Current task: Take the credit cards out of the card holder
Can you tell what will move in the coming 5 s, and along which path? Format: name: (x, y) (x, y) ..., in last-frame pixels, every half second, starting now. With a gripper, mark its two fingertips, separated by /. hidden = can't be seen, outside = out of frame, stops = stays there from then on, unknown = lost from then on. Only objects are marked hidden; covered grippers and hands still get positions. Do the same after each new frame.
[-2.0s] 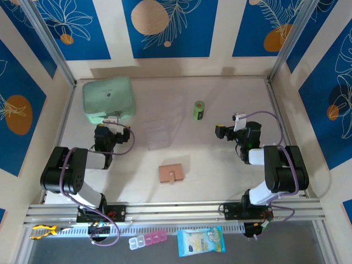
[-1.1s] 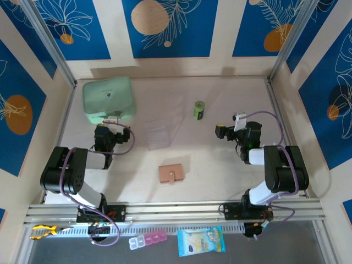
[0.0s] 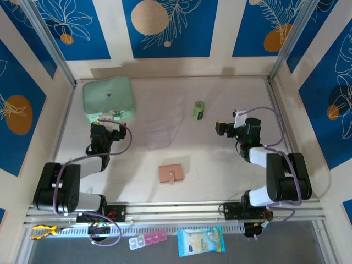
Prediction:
clear plastic box: (158, 135) (158, 135) (158, 135) (158, 135) (158, 135) (158, 134) (158, 134) (158, 134) (164, 131) (170, 127) (174, 124)
robot's left gripper: (100, 122)/(120, 121) (95, 122)/(115, 118) (116, 130)/(133, 124) (137, 128)/(145, 126) (144, 131)/(148, 130) (145, 130)/(148, 130) (146, 131)/(148, 130) (145, 133)/(148, 133) (146, 133)/(147, 133) (155, 124)/(156, 124) (164, 122)/(164, 122)
robot's right gripper: (224, 118)/(242, 119) (218, 116)/(236, 116) (207, 123)/(223, 124) (204, 124)/(219, 126) (205, 125)/(220, 126) (206, 125)/(221, 127) (207, 125)/(222, 127) (207, 126)/(222, 127) (207, 126)/(222, 127) (208, 126)/(223, 128) (210, 125)/(225, 126)

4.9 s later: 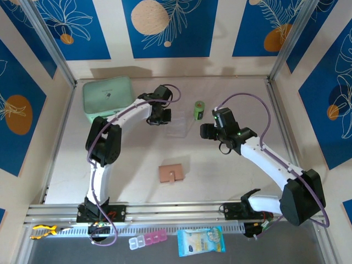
clear plastic box: (175, 124) (169, 122) stops
robot's left gripper: (164, 122)/(165, 122) (157, 119)/(157, 119) (156, 119)/(157, 119) (156, 117)/(158, 117) (153, 123)/(156, 123) (139, 126)/(144, 126) (131, 131)/(135, 132) (132, 131)/(137, 131) (132, 131)/(137, 131) (133, 131)/(138, 132) (143, 144)/(148, 144)
robot's right gripper: (210, 125)/(225, 126) (210, 125)/(225, 127) (209, 126)/(224, 128) (200, 129)/(215, 131) (192, 135)/(204, 146) (182, 155)/(190, 173) (174, 160)/(181, 178) (171, 159)/(178, 178) (177, 155)/(183, 173) (166, 143)/(174, 158) (168, 138)/(180, 148)

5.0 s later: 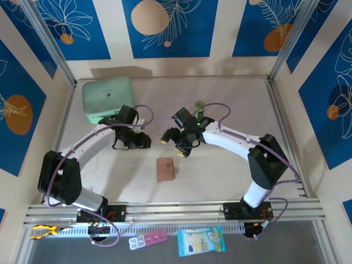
robot's left gripper: (143, 146)/(149, 146) (152, 166)/(158, 165) (161, 169)/(164, 168) (158, 167)/(161, 166) (153, 164)/(153, 164) (152, 162)/(153, 162) (153, 163)/(154, 163) (159, 164)/(159, 164) (167, 164)/(167, 164) stops
robot's right gripper: (168, 137)/(181, 148) (177, 142)/(190, 149) (178, 145)/(189, 149) (170, 157)/(179, 157) (169, 159)/(177, 159) (169, 161)/(177, 160) (171, 162)/(177, 161) (172, 162)/(176, 162) (174, 162)/(177, 162) (175, 161)/(179, 161) (181, 159)/(186, 159)

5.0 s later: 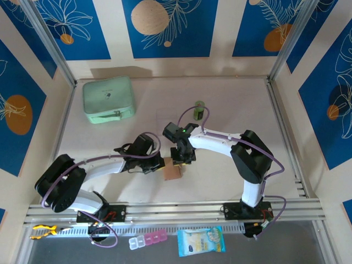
pink leather card holder: (172, 168) (172, 168) (172, 168) (172, 168) (172, 168) (174, 166) (171, 163) (164, 160) (164, 160) (167, 160) (169, 161)
robot's left gripper: (164, 165)/(164, 165) (164, 165)/(164, 165) (165, 163)/(165, 163) (165, 162)/(166, 162) (166, 162)/(166, 162) (164, 161)/(165, 161) (153, 154)/(153, 153) (144, 154)/(145, 154) (147, 158)/(148, 157) (153, 162)/(153, 162) (154, 163)/(154, 163)
robot's right gripper: (180, 159)/(186, 159) (181, 159)/(186, 159) (183, 160)/(187, 160) (184, 160)/(188, 160) (183, 162)/(186, 162) (186, 160)/(187, 160) (187, 155)/(188, 155) (173, 146)/(174, 146) (173, 149)/(174, 149) (187, 153)/(188, 153) (190, 156)/(192, 156)

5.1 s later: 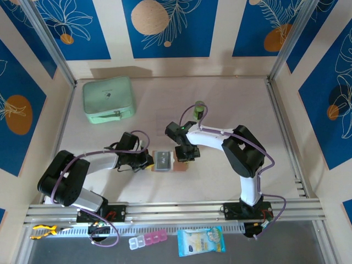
robot's right gripper: (190, 156)/(192, 156) (191, 154)/(194, 154) (193, 151)/(198, 150) (183, 144)/(191, 143) (169, 152)/(178, 152) (182, 153)/(194, 152) (182, 154)/(195, 153) (181, 156)/(194, 155) (180, 152)/(194, 152) (173, 152)/(182, 152) (169, 153)/(173, 153)

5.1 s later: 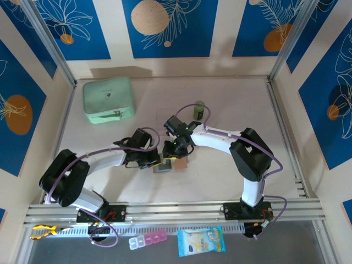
black credit card: (164, 162) (164, 162) (164, 162) (164, 162) (164, 162) (164, 162) (164, 162) (165, 161) (169, 160) (174, 156) (177, 148)
robot's left gripper: (160, 162)/(160, 161) (159, 162)/(159, 162) (159, 162)/(159, 162) (159, 162)/(159, 162) (160, 159)/(161, 159) (160, 161)/(160, 161) (160, 161)/(160, 161) (160, 162)/(160, 161) (160, 162)/(160, 161) (160, 162)/(160, 161) (157, 151)/(158, 151)
robot's right gripper: (168, 153)/(173, 154) (168, 155)/(172, 155) (170, 156)/(174, 156) (171, 154)/(175, 155) (174, 154)/(178, 154) (173, 154)/(176, 155) (173, 157)/(176, 158) (171, 157)/(173, 158) (174, 155)/(175, 156) (179, 153)/(180, 153) (182, 144)/(182, 144)

